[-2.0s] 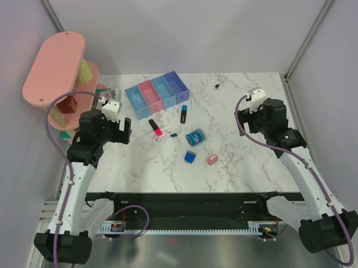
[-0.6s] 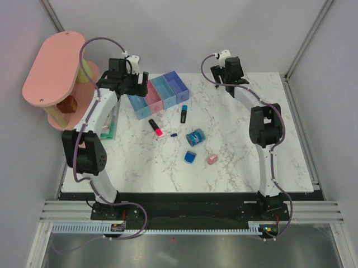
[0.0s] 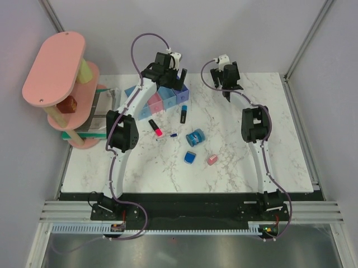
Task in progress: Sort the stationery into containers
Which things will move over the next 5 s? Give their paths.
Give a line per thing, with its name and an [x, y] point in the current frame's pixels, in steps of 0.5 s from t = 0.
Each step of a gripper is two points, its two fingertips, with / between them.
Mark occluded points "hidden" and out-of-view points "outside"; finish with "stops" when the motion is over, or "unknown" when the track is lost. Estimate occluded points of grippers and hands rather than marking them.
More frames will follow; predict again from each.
four-compartment coloured organizer: [157, 95] [157, 95] [157, 95] [157, 95] [157, 95] [157, 95] [161, 95] [173, 97] [178, 99] [182, 100] [187, 105]
black highlighter with blue cap: [183, 114] [183, 114] [183, 114] [183, 114] [183, 114] [183, 114] [183, 114] [186, 117] [186, 118] [187, 118] [188, 123]
white pen with black cap: hidden hidden [220, 90] [221, 93] [222, 96] [223, 99] [224, 103] [226, 110] [228, 114] [228, 114] hidden
robot's left gripper: [166, 82]/[182, 87] [167, 86]/[182, 91] [167, 86]/[182, 91] [167, 84]/[183, 90] [165, 79]/[181, 81] [170, 82]/[185, 86] [173, 82]/[188, 88] [190, 87]/[204, 95] [194, 89]/[207, 98] [199, 92]/[213, 101] [204, 97]/[217, 107]
robot's right gripper: [218, 77]/[233, 72] [220, 81]/[234, 76] [221, 90]/[235, 84] [222, 97]/[236, 91] [222, 98]/[237, 92] [223, 99]/[237, 93] [224, 103]/[238, 96] [226, 112]/[241, 106] [229, 122]/[245, 116] [231, 126]/[246, 120] [232, 133]/[247, 126]

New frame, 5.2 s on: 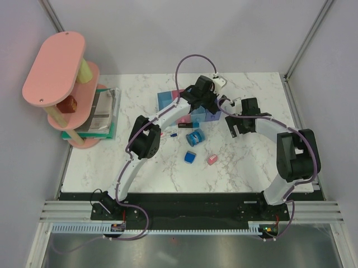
four-compartment coloured organizer: [189, 106] [190, 107] [190, 107] [190, 107] [190, 107] [192, 107] [193, 107] [199, 107] stops
white pen with black cap: hidden hidden [228, 115] [229, 115] [229, 115] [231, 116] [234, 117] [234, 98] [229, 96] [223, 102] [222, 107]
robot's left gripper: [207, 99]/[219, 109] [202, 95]/[215, 106] [157, 68]/[175, 76] [136, 87]/[151, 95] [137, 97]/[152, 105] [139, 98]/[154, 106] [142, 97]/[156, 105] [148, 98]/[162, 105] [149, 99]/[163, 107] [145, 110]/[160, 119] [150, 119]/[164, 129]
robot's right gripper: [233, 134]/[249, 127] [236, 133]/[252, 127] [231, 113]/[245, 109] [230, 114]/[239, 111] [227, 116]/[235, 113] [230, 118]/[232, 117] [234, 120]/[235, 120] [236, 102]/[237, 101] [227, 99]/[228, 99] [223, 104]/[224, 104] [218, 105]/[225, 103]

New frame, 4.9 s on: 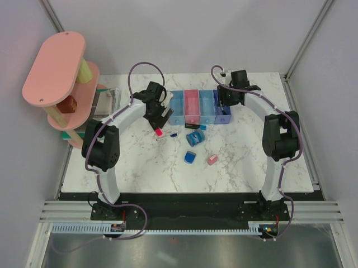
white pen with blue cap: [167, 137] [167, 137] [167, 137] [167, 137] [167, 137] [167, 137] [167, 138] [168, 141] [167, 146] [166, 149] [166, 149]
robot's left gripper: [147, 117]/[161, 126] [155, 128]/[165, 140] [161, 125]/[166, 139] [158, 123]/[164, 138] [159, 122]/[166, 136] [159, 119]/[168, 132] [165, 120]/[174, 133] [169, 125]/[176, 139] [168, 134]/[174, 148] [158, 113]/[169, 125] [124, 104]/[142, 112]
robot's right gripper: [218, 105]/[225, 103] [219, 105]/[227, 101] [222, 103]/[230, 98] [222, 105]/[229, 100] [222, 105]/[229, 100] [221, 105]/[229, 100] [221, 105]/[228, 100] [222, 107]/[229, 102] [222, 109]/[229, 104] [207, 120]/[212, 115] [182, 142]/[186, 136]

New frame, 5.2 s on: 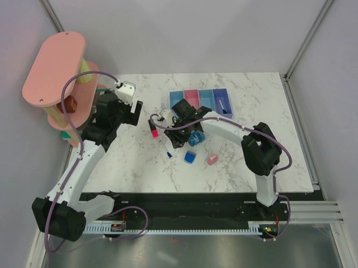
black highlighter with pink cap: [153, 128] [153, 128] hidden hidden [153, 128] [153, 128] [154, 128] [155, 128] [157, 122] [164, 101] [173, 99]
white pen with blue cap: [166, 149] [166, 149] [165, 149] hidden hidden [197, 109] [219, 101] [216, 101] [220, 101] stops
robot's left gripper: [116, 104]/[136, 111] [122, 115]/[140, 121] [129, 118]/[146, 122] [133, 120]/[150, 124] [138, 123]/[153, 127] [142, 123]/[158, 126] [151, 128]/[163, 132] [154, 129]/[157, 130] [155, 127]/[159, 128] [162, 101]/[166, 102] [177, 98]/[181, 99]
robot's right gripper: [174, 147]/[178, 141] [169, 156]/[172, 150] [166, 159]/[169, 153] [169, 155]/[169, 155] [181, 134]/[181, 134] [203, 112]/[203, 112] [220, 101]/[220, 101] [219, 101]/[219, 101] [224, 109]/[224, 109] [222, 108]/[228, 104] [223, 101]/[230, 97]

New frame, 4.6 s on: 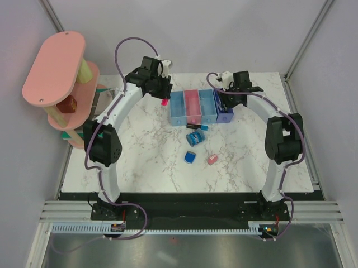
black highlighter with pink cap: [167, 97] [175, 100] [178, 104] [178, 107] [178, 107] hidden hidden hidden hidden hidden hidden
robot's left gripper: [166, 97]/[169, 98] [178, 101]/[181, 101] [177, 103]/[183, 104] [173, 101]/[184, 104] [175, 111]/[183, 114] [177, 119]/[184, 121] [177, 116]/[185, 119] [175, 114]/[183, 118] [173, 113]/[182, 117] [174, 107]/[182, 112] [165, 103]/[175, 108]
robot's right gripper: [222, 106]/[228, 103] [222, 101]/[228, 97] [209, 123]/[214, 117] [211, 131]/[216, 125] [211, 138]/[216, 133] [207, 136]/[211, 131] [202, 138]/[206, 132] [203, 134]/[207, 128] [204, 128]/[207, 121] [206, 130]/[209, 122] [207, 131]/[206, 121]

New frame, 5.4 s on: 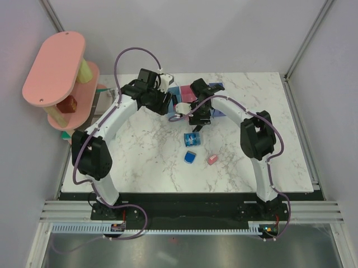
black highlighter with blue cap: [200, 125] [200, 125] [200, 126] [201, 128] [201, 130] [201, 133] [201, 126] [196, 96] [180, 90] [171, 92] [172, 97]
robot's left gripper: [157, 106]/[167, 112] [154, 108]/[164, 113] [151, 111]/[161, 117] [148, 109]/[158, 115] [146, 108]/[157, 114] [145, 110]/[156, 116] [144, 110]/[155, 117] [142, 117]/[152, 123] [137, 118]/[148, 124] stops
robot's right gripper: [202, 125]/[200, 114] [201, 130]/[199, 120] [203, 132]/[198, 120] [203, 134]/[199, 125] [205, 138]/[201, 130] [204, 139]/[203, 135] [205, 133]/[207, 130] [197, 103]/[200, 99] [174, 93]/[177, 91] [172, 101]/[175, 99] [172, 104]/[177, 100]

